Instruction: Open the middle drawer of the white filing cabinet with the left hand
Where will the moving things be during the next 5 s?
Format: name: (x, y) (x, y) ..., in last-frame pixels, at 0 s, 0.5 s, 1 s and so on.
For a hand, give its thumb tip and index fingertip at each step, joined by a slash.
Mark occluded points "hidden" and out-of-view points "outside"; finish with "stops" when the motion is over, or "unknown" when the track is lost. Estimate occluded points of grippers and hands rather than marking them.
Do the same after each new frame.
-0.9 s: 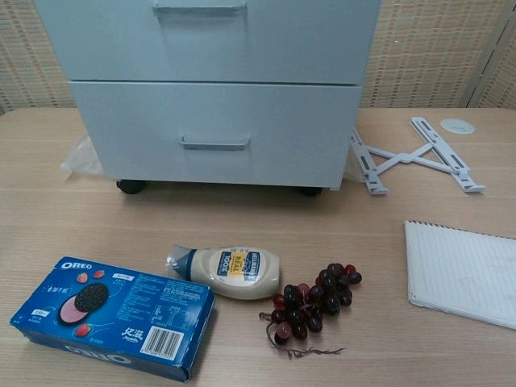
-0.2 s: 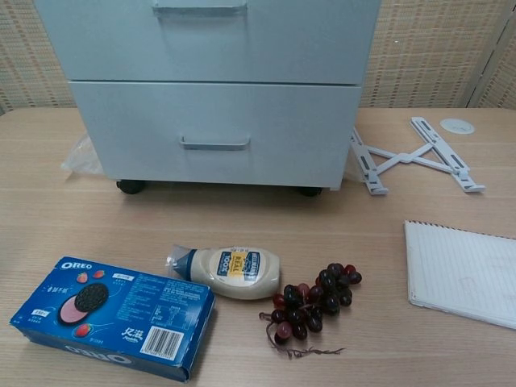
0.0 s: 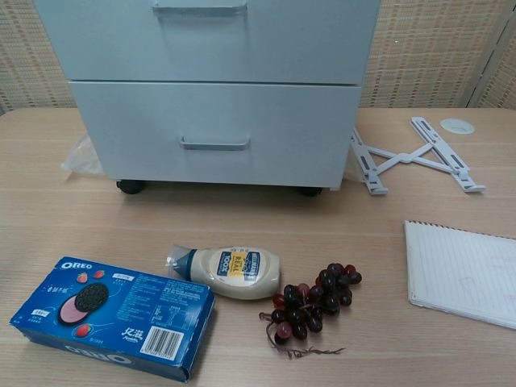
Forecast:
white cabinet middle drawer: (210, 37) (210, 37) (210, 37) (210, 37) (210, 37) (210, 37) (210, 37) (208, 40) (206, 44) (204, 48) (201, 51)
left robot hand: outside (0, 101)/(10, 79) (16, 43)/(83, 23) (74, 15)/(131, 3) (117, 0)/(165, 0) (138, 9)/(185, 1) (143, 15)/(192, 9) (141, 17)/(192, 15) (129, 19)/(185, 19) (125, 24)/(185, 22) (115, 31)/(180, 27)

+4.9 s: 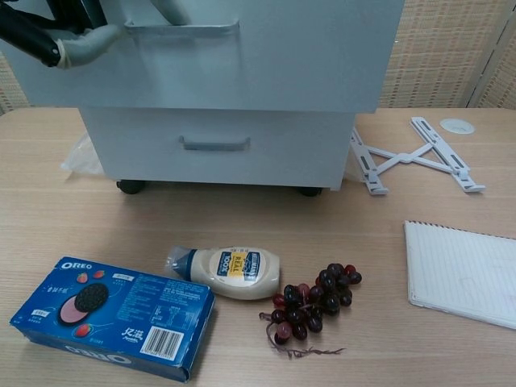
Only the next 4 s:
white cabinet middle drawer: (202, 51) (200, 53) (199, 56) (198, 58) stops
left robot hand: (120, 30)/(183, 26) (95, 36)/(166, 31) (75, 38)/(152, 34) (61, 39)/(141, 36) (50, 43)/(131, 38) (27, 5)/(108, 0) (4, 31)/(46, 15) outside outside

